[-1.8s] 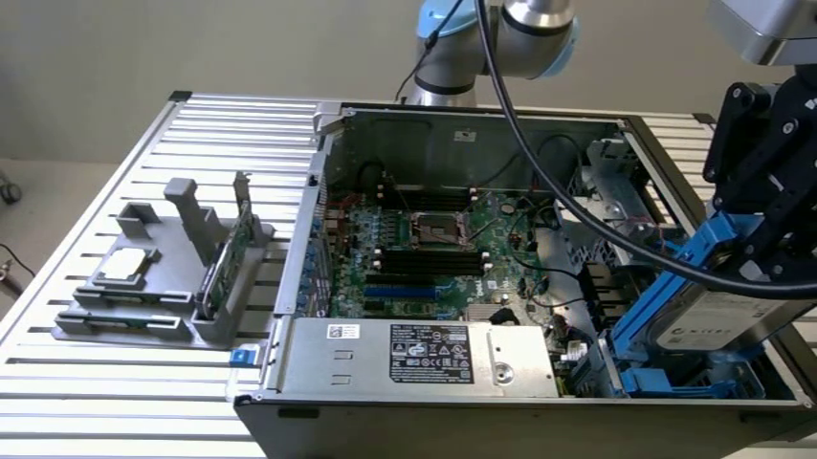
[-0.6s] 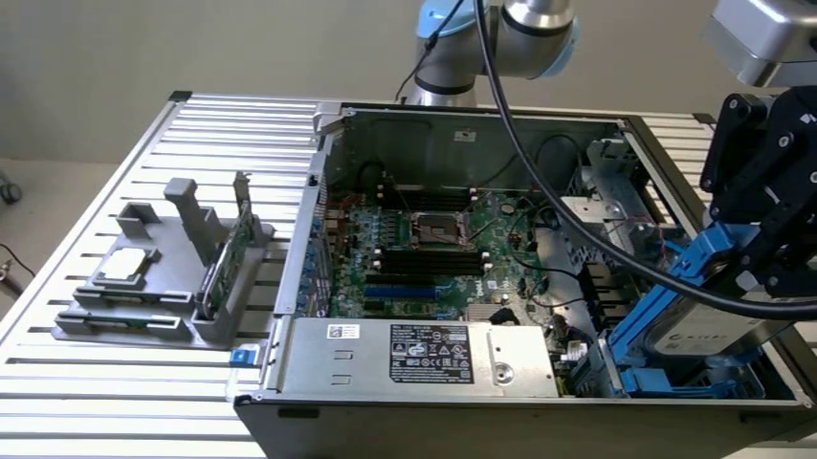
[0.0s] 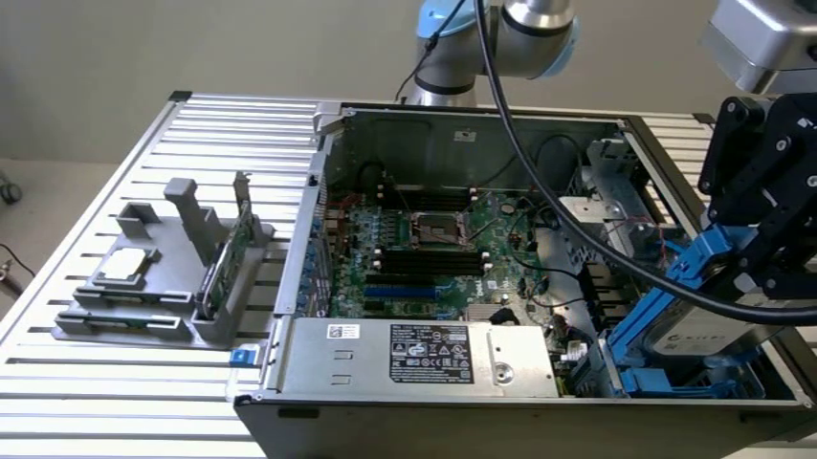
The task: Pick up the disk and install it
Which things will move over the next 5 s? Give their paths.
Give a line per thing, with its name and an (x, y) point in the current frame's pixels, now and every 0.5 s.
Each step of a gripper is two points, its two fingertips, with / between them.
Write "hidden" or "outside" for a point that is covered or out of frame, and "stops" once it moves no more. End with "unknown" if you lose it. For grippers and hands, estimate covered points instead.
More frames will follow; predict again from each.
hard disk in blue caddy: (700, 306) (698, 307) (696, 309) (693, 311) (680, 327) (668, 343) (655, 359) stops
gripper: (696, 275)/(711, 304) (695, 275)/(710, 305) (692, 277)/(707, 307) (689, 279)/(704, 309) (687, 281)/(702, 311) (684, 276)/(705, 317) (682, 278)/(703, 318) (681, 282)/(701, 322) (683, 286)/(704, 326) (684, 299)/(699, 326) (685, 305)/(699, 331)

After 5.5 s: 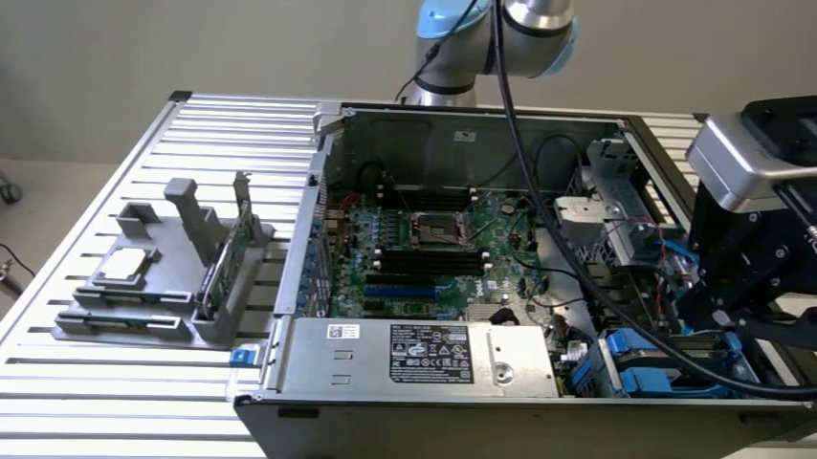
gripper: (687, 316)/(695, 331) (684, 322)/(691, 336) (679, 324)/(687, 339) (677, 326)/(684, 340) (673, 329)/(681, 343) (669, 334)/(675, 348) (664, 339)/(671, 352) (662, 340)/(669, 353) (663, 336)/(670, 350) (673, 328)/(680, 341) (674, 325)/(681, 339)

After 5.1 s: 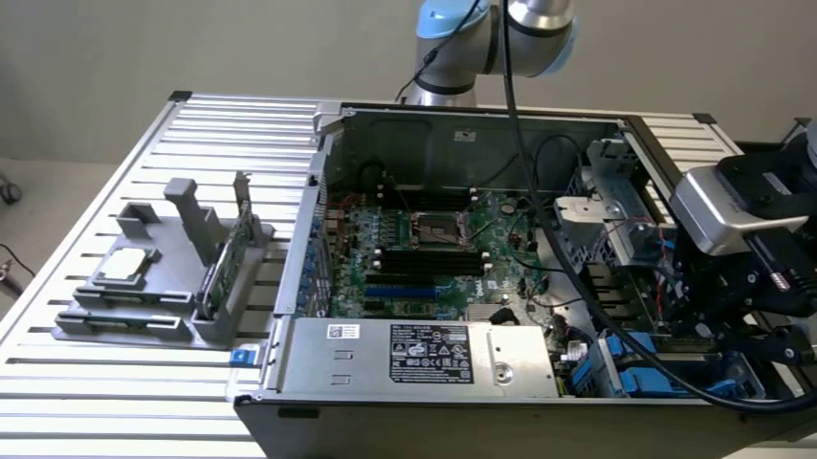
gripper: (674, 325)/(681, 339) (674, 325)/(681, 339) (674, 325)/(681, 339) (674, 325)/(681, 339) (674, 325)/(681, 339) (674, 325)/(681, 339) (675, 324)/(682, 338) (678, 324)/(684, 338) (684, 320)/(690, 334) (693, 313)/(697, 327) (701, 308)/(705, 322)

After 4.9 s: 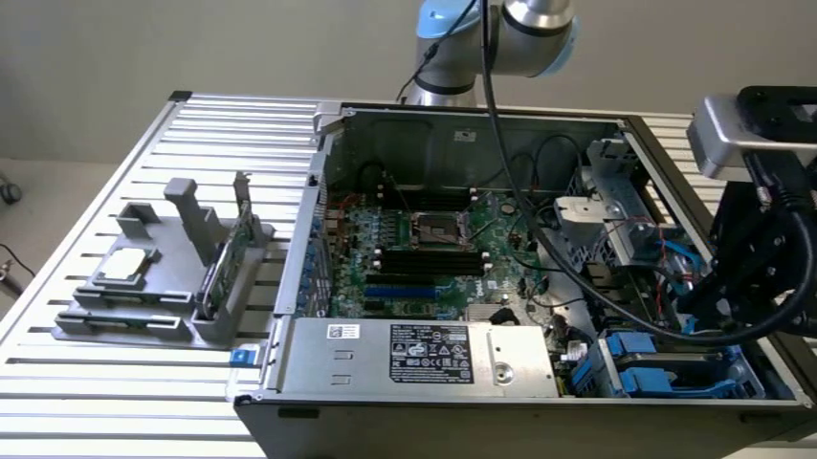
gripper: (700, 308)/(704, 322) (704, 308)/(706, 322) (706, 309)/(708, 322) (709, 310)/(709, 323) (711, 310)/(710, 323) (713, 311)/(710, 323) (715, 311)/(711, 323) (717, 311)/(712, 322) stops

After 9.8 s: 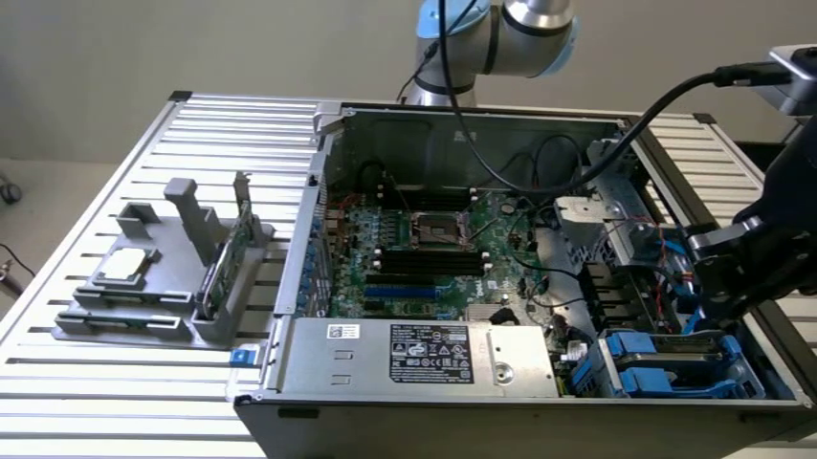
gripper: (724, 315)/(708, 315) (725, 318)/(709, 318) (727, 323)/(710, 321) (728, 327)/(710, 324) (728, 331)/(710, 327) (735, 334)/(717, 329) (746, 335)/(729, 330) (745, 337)/(728, 332) (744, 338)/(727, 332) (742, 333)/(724, 327) (739, 327)/(722, 320)

